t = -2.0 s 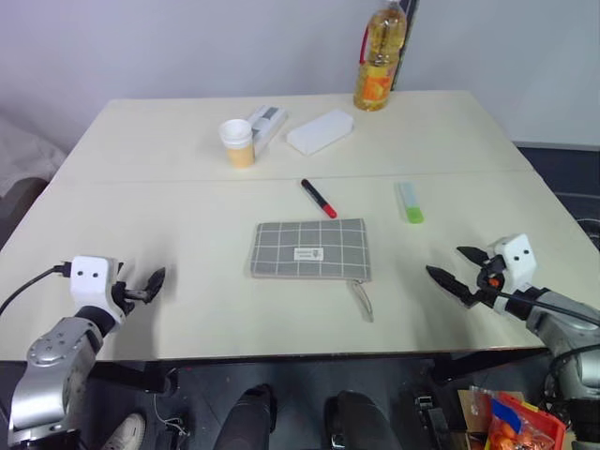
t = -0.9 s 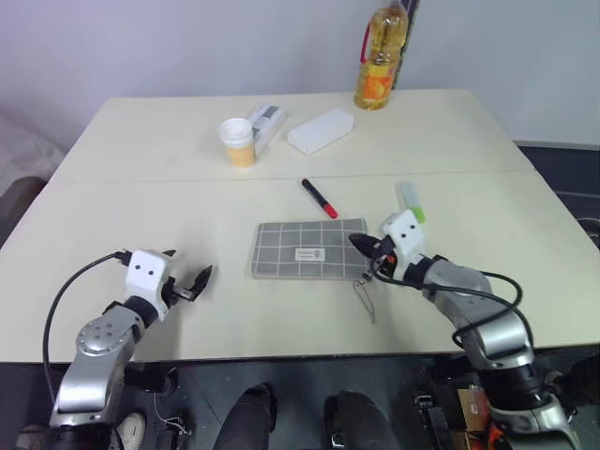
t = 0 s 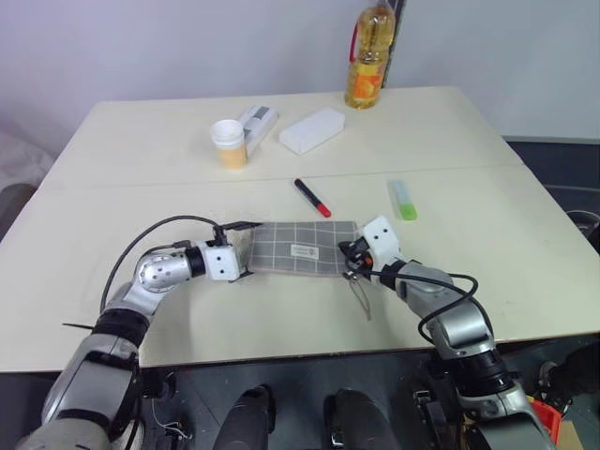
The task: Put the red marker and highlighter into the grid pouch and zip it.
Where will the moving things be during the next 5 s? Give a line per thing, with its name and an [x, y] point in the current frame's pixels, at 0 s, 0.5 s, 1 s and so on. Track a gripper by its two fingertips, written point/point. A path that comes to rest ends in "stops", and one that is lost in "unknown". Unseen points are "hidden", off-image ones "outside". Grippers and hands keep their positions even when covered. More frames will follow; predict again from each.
grey grid pouch: [304, 247] [304, 243] [274, 235] [263, 237] [269, 232] [281, 222] [260, 213] [239, 209] [240, 209] [248, 208] [269, 206]
red and black marker: [312, 198] [312, 198] [317, 189] [327, 185] [328, 185] [328, 184] [328, 184] [328, 184] [328, 177] [329, 192] [332, 224]
left gripper: [263, 223]/[264, 266] [270, 237]/[265, 244] [233, 246]/[234, 252] [224, 256]/[227, 262] [235, 251]/[238, 257] [250, 240]/[254, 245] [228, 233]/[232, 237] [209, 233]/[214, 235] [210, 233]/[214, 235] [216, 230]/[221, 234] [232, 229]/[237, 235]
right gripper: [340, 250]/[337, 244] [343, 247]/[341, 241] [327, 242]/[351, 224] [308, 253]/[327, 238] [294, 250]/[300, 246] [247, 260]/[251, 255] [267, 254]/[282, 228] [322, 194]/[338, 180] [330, 191]/[339, 183] [342, 211]/[349, 206] [351, 243]/[358, 235]

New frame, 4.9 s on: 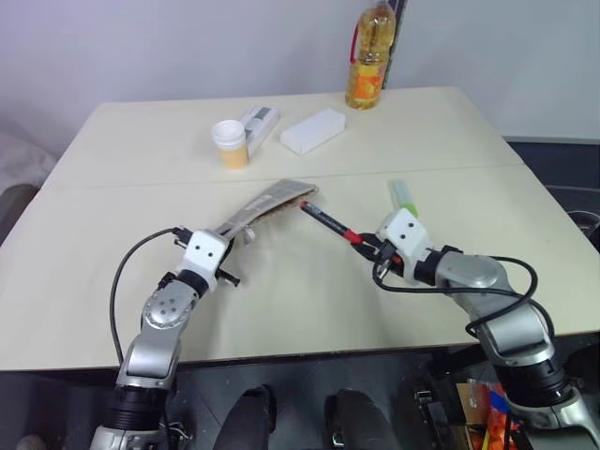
grey grid pouch: [267, 205] [278, 208] [282, 211] [286, 214] [286, 214] [283, 211] [283, 209] [295, 215] [314, 214] [316, 209] [317, 205]
red and black marker: [331, 223] [335, 226] hidden hidden hidden hidden hidden hidden hidden [328, 198] hidden
green highlighter: [404, 200] [403, 200] [403, 200] [403, 200] [401, 195] [396, 182] [367, 211] [344, 229] [325, 223] [326, 210] [323, 204]
left gripper: [230, 229]/[235, 234] [241, 232]/[245, 237] [246, 232]/[249, 238] [250, 233]/[253, 239] [250, 232]/[254, 237] [247, 230]/[251, 235] [245, 227]/[249, 233] [256, 228]/[259, 235] [272, 232]/[274, 238] [272, 216]/[276, 219] [272, 209]/[277, 212]
right gripper: [351, 243]/[357, 234] [354, 244]/[361, 235] [362, 232]/[378, 216] [369, 221]/[395, 196] [390, 205]/[411, 192] [399, 198]/[411, 190] [377, 228]/[387, 214] [356, 244]/[365, 227] [335, 239]/[342, 220] [319, 247]/[336, 217] [294, 237]/[314, 213]

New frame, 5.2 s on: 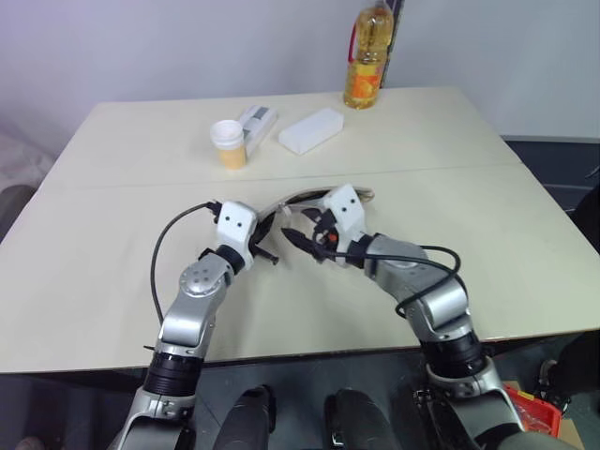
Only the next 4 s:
grey grid pouch: [317, 203] [307, 207] [304, 209] [307, 210] [306, 209] [303, 206] [292, 214] [281, 222] [275, 230]
green highlighter: [322, 203] [313, 205] [309, 206] [311, 207] hidden hidden hidden hidden hidden
left gripper: [272, 209]/[277, 212] [258, 205]/[262, 209] [255, 207]/[261, 210] [261, 207]/[266, 211] [259, 207]/[264, 211] [255, 207]/[260, 211] [238, 218]/[252, 229] [221, 229]/[244, 247] [196, 244]/[227, 262]
right gripper: [281, 228]/[301, 211] [317, 205]/[320, 202] [314, 214]/[324, 205] [285, 232]/[306, 216] [284, 214]/[296, 204] [285, 201]/[289, 197] [308, 215]/[321, 204] [332, 229]/[354, 212] [363, 246]/[388, 224]

